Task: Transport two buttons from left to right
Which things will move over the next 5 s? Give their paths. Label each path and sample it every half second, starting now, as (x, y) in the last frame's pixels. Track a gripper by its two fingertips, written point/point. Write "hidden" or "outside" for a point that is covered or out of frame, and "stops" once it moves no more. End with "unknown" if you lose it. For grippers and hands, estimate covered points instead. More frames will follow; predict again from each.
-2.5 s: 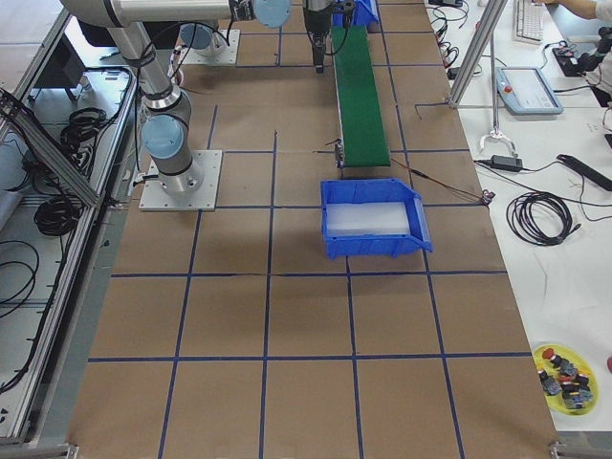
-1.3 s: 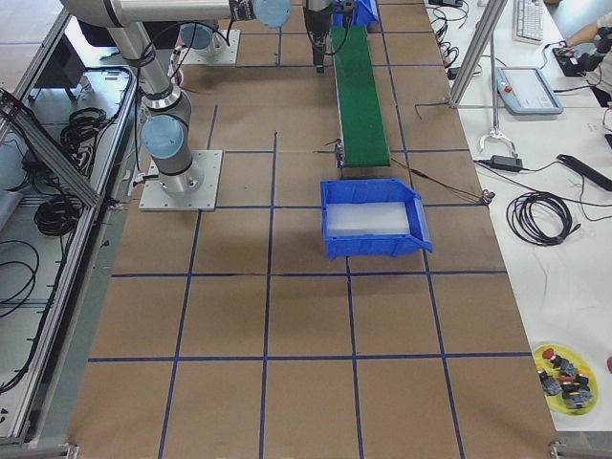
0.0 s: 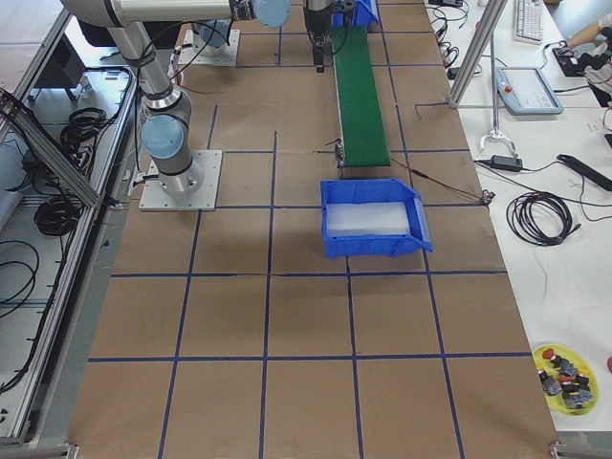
robot's left gripper: outside outside outside outside outside/(324, 1) outside/(321, 9) (319, 5)/(320, 14) (320, 7)/(320, 15) (321, 8)/(321, 12) outside outside

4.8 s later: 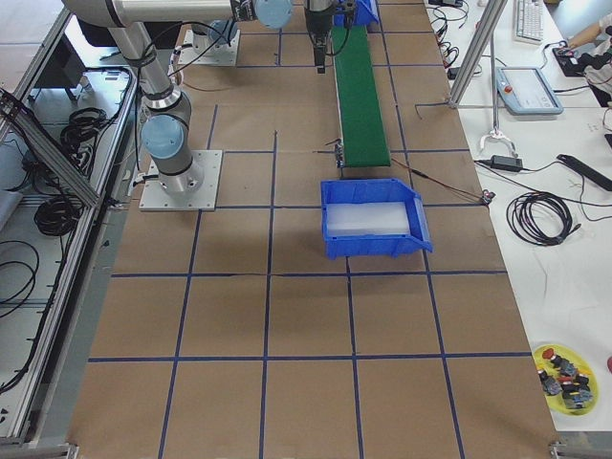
yellow-capped push button: hidden hidden hidden hidden (357, 31) (355, 33) (353, 38) (353, 41) (353, 45) (354, 48) (354, 51)
robot's left gripper: outside outside outside (353, 2)/(353, 8) (353, 24)/(354, 30) (350, 34)/(351, 40) (349, 37)/(350, 43) (350, 28)/(352, 41) (354, 9)/(356, 22) outside outside

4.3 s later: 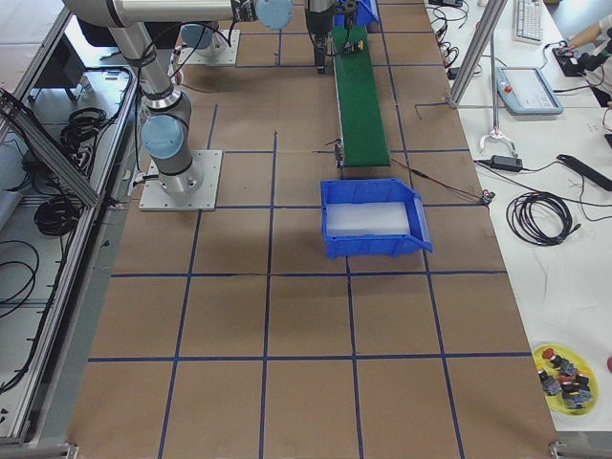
yellow-capped push button: (354, 47) (354, 50) (354, 53) (355, 56) (356, 61) (356, 63) (356, 66) (357, 70) (357, 73) (358, 77) (359, 80)
robot's left gripper: outside/(353, 5) outside outside outside outside outside outside outside/(348, 5) (344, 1)/(346, 11) (342, 5)/(343, 14) (341, 6)/(342, 15)

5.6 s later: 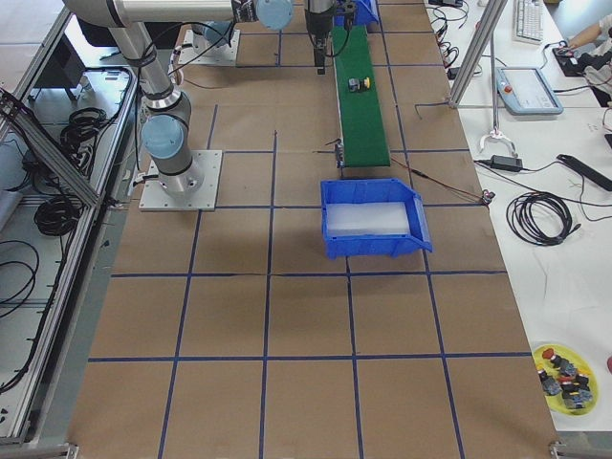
yellow-capped push button: (360, 84) (360, 88) (360, 92) (361, 95) (361, 100) (362, 104) (362, 108) (363, 112) (364, 116) (366, 120) (370, 120)
robot's left gripper: (343, 6)/(344, 11) outside outside outside (350, 12)/(351, 18) (347, 25)/(348, 31) (344, 28)/(345, 34) (349, 17)/(351, 29) outside/(354, 6) outside outside
robot's right gripper: (324, 54)/(321, 73) (324, 54)/(321, 74) (324, 54)/(321, 74) (324, 54)/(322, 73) (325, 55)/(322, 74) (332, 59)/(330, 78) (356, 70)/(354, 90) (371, 90)/(371, 110) (372, 102)/(371, 121) (370, 110)/(368, 129) (368, 116)/(367, 132)

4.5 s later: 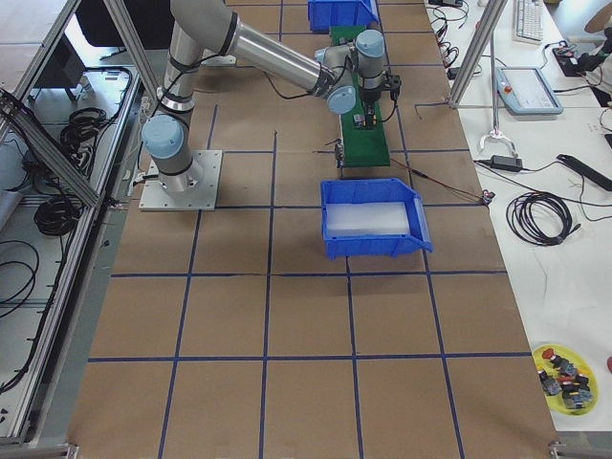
yellow-capped push button: (365, 120) (370, 120) (374, 119) (378, 118) (376, 146) (373, 177) (369, 199) (363, 207) (358, 215) (354, 221) (354, 221)
red-capped push button: (348, 42) hidden hidden hidden hidden hidden (351, 62) (352, 65) (352, 68) (353, 71) (353, 74)
robot's right gripper: (370, 110)/(368, 129) (368, 115)/(367, 131) (369, 123)/(369, 130) (379, 117)/(380, 125) (383, 138)/(385, 147) (378, 179)/(381, 189) (369, 199)/(372, 210) (363, 213)/(366, 223) (358, 216)/(360, 226) (356, 216)/(358, 228) (357, 208)/(361, 232)

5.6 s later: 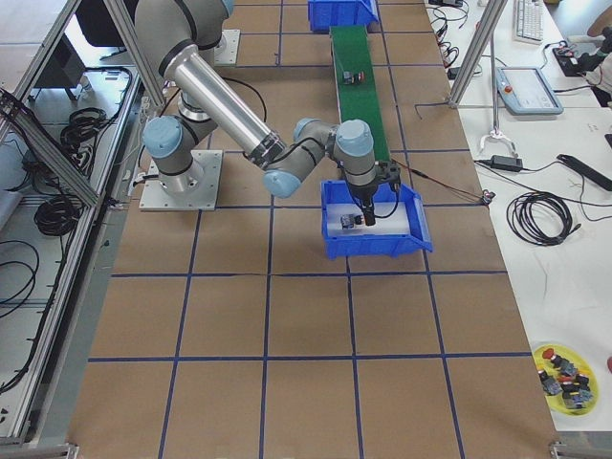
red-capped push button: (354, 77) (354, 82) (355, 86) (355, 90) (356, 93) (356, 97) (357, 101) (358, 105) (358, 108) (360, 111) (362, 112)
robot's right gripper: (369, 186)/(373, 211) (379, 127)/(382, 152) (373, 73)/(376, 93) (363, 60)/(366, 79) (356, 75)/(355, 93) (357, 81)/(357, 99) (363, 86)/(362, 104) (363, 93)/(362, 111) (356, 101)/(355, 118) (354, 107)/(353, 121) (359, 109)/(359, 116)

